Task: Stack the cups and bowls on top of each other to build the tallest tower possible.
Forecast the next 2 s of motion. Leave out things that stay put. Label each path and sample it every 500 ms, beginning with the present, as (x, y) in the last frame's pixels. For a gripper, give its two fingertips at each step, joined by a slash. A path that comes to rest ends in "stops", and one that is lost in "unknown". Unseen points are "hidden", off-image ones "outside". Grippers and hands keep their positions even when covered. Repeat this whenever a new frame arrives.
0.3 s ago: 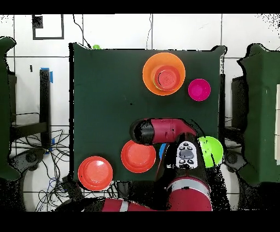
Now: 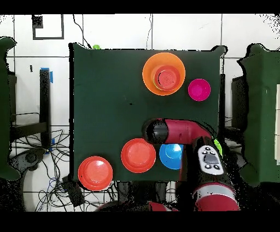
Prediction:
gripper: (157, 125)/(165, 126) (166, 125)/(175, 127) (160, 126)/(168, 127) (156, 135)/(164, 136) (155, 148)/(163, 149)

